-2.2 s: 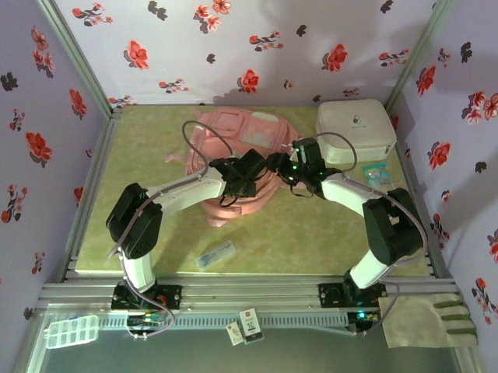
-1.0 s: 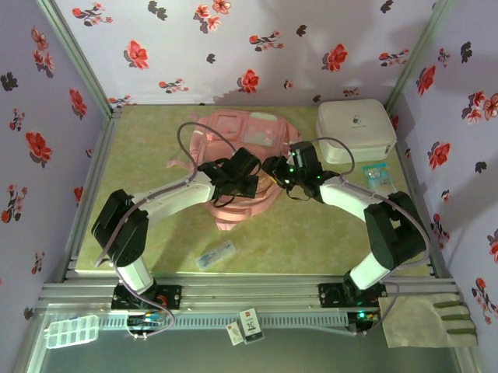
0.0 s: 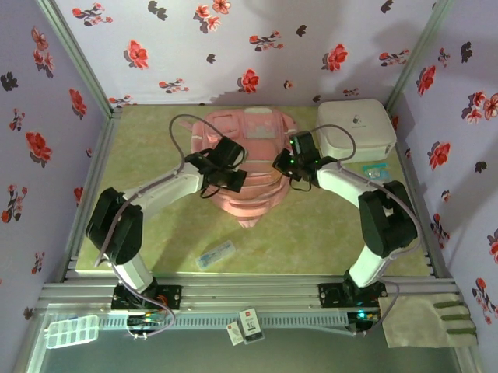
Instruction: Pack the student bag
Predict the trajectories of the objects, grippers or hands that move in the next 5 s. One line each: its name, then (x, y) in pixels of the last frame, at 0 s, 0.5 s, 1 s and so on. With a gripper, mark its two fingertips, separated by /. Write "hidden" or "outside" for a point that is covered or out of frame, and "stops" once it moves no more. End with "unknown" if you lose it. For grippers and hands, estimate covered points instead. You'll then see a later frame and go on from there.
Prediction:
pink backpack: (244, 160) (248, 156) (249, 155) (250, 153) (248, 149) (246, 147) stops
clear plastic stationery case: (216, 255) (216, 255) (216, 255) (216, 255) (216, 255) (216, 255) (216, 255) (216, 255) (216, 255) (237, 242) (240, 240)
robot's left gripper: (237, 181)/(237, 181) (224, 172)/(224, 173) (234, 177)/(234, 177) (225, 173)/(225, 173) (215, 159)/(217, 160) (175, 157)/(196, 153) (150, 171)/(173, 160) (146, 174)/(171, 163) stops
robot's right gripper: (278, 163)/(279, 164) (283, 154)/(290, 159) (273, 159)/(280, 170) (274, 162)/(276, 164) (269, 151)/(271, 154) (264, 155)/(281, 160) (230, 217)/(250, 209) (222, 242)/(240, 230) (226, 246)/(244, 233) (248, 232)/(268, 222) (239, 227)/(263, 218)

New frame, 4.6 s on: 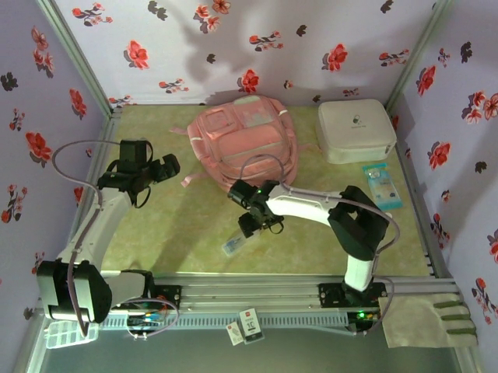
clear plastic stationery case: (240, 240) (240, 240) (245, 242) (249, 238) (253, 235) (258, 233) (275, 215) (290, 205) (292, 203) (291, 200) (289, 197)
robot's left gripper: (145, 175)/(172, 164) (145, 175)/(172, 164) (146, 175)/(172, 164) (147, 175)/(173, 164) (150, 175)/(175, 165) (167, 171)/(192, 164) (218, 154)/(242, 163) (244, 157)/(252, 169) (246, 156)/(248, 159) (245, 153)/(248, 158) (242, 150)/(245, 154)
robot's right gripper: (251, 230)/(271, 220) (236, 227)/(261, 218) (234, 238)/(259, 225) (247, 244)/(269, 234) (245, 242)/(259, 235) (252, 237)/(262, 233) (271, 214)/(282, 213) (286, 204)/(297, 205) (287, 202)/(297, 204) (285, 198)/(295, 200) (284, 197)/(294, 199)

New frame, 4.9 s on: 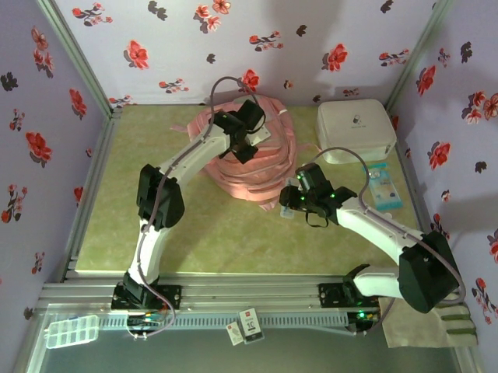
pink backpack: (244, 146) (244, 146) (248, 148) (254, 154) stops
clear plastic stationery case: (289, 197) (288, 196) (288, 185) (289, 159) (276, 143) hidden hidden hidden hidden hidden hidden
robot's left gripper: (242, 151)/(245, 154) (241, 156)/(245, 161) (246, 149)/(247, 150) (259, 144)/(260, 145) (258, 137)/(258, 137) (256, 133)/(257, 134) (256, 139)/(265, 142) (214, 153)/(232, 151) (177, 175)/(196, 164) (172, 174)/(192, 164) (170, 176)/(191, 166)
robot's right gripper: (284, 197)/(295, 199) (283, 195)/(293, 198) (281, 187)/(291, 191) (284, 156)/(292, 163) (272, 138)/(277, 147) (267, 134)/(272, 144) (287, 140)/(294, 149) (295, 159)/(309, 168) (240, 179)/(255, 184) (230, 169)/(239, 175) (232, 165)/(240, 172)

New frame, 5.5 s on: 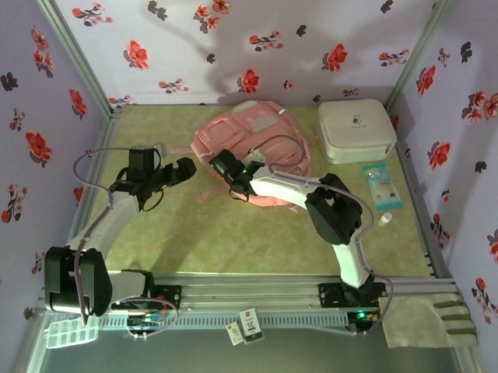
pink backpack: (254, 152) (257, 152) (265, 153) (269, 154) (270, 154) (269, 155) (268, 155) (266, 155) (259, 156) (242, 158) (230, 159)
robot's left gripper: (170, 176)/(192, 166) (178, 175)/(197, 165) (229, 172)/(238, 164) (248, 167)/(254, 162) (250, 166)/(250, 166) (249, 166)/(249, 166) (248, 166)/(248, 166) (246, 165)/(246, 165) (235, 164)/(235, 164) (190, 163)/(202, 153) (191, 172)/(199, 161)
robot's right gripper: (240, 169)/(241, 171) (252, 175)/(252, 175) (262, 184)/(262, 184) (262, 185)/(262, 185) (277, 187)/(277, 188) (280, 187)/(287, 189) (279, 190)/(285, 190) (277, 187)/(281, 187) (282, 180)/(283, 180) (245, 181)/(246, 181) (215, 178)/(215, 178)

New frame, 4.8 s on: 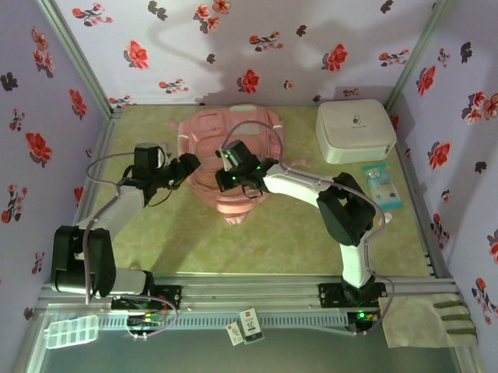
robot's left gripper: (189, 174)/(200, 162) (194, 172)/(201, 163) (199, 166)/(200, 164) (200, 168)/(200, 167) (198, 169)/(199, 169) (200, 172)/(200, 171) (206, 175)/(207, 174) (181, 160)/(200, 153) (115, 188)/(139, 171) (111, 196)/(136, 182) (130, 186)/(156, 179)
robot's right gripper: (219, 179)/(219, 179) (214, 178)/(215, 178) (215, 179)/(215, 179) (238, 180)/(238, 180) (259, 178)/(261, 178) (269, 173)/(271, 172) (273, 165)/(276, 163) (294, 144)/(324, 143) (354, 168)/(382, 180) (355, 181)/(382, 192) (340, 172)/(367, 178)

